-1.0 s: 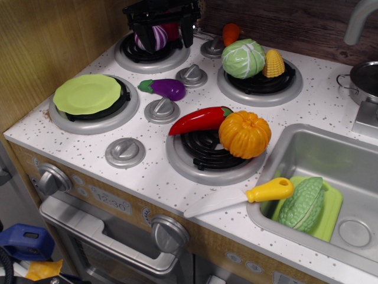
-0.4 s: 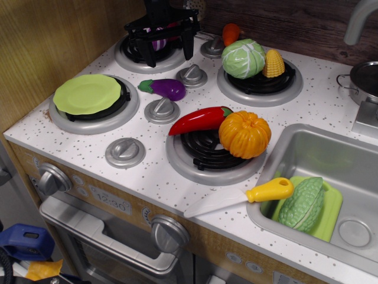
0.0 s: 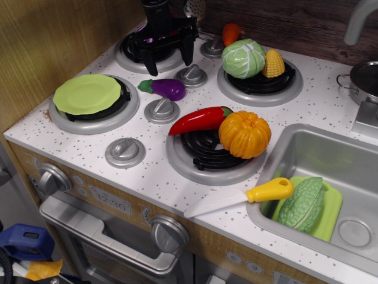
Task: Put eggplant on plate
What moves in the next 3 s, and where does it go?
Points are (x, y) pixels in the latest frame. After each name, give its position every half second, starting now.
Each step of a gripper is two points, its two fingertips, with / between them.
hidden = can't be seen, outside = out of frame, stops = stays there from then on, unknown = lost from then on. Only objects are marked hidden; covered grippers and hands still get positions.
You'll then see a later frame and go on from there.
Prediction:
purple toy eggplant: (164, 89) (164, 89) (165, 88) (164, 86) (162, 85) (144, 63) (111, 55)
black robot gripper: (155, 76)/(189, 65) (157, 83)/(190, 71) (160, 99)/(188, 86) (158, 97)/(185, 86) (157, 95)/(182, 86) (137, 73)/(166, 67) (103, 65)/(135, 60)

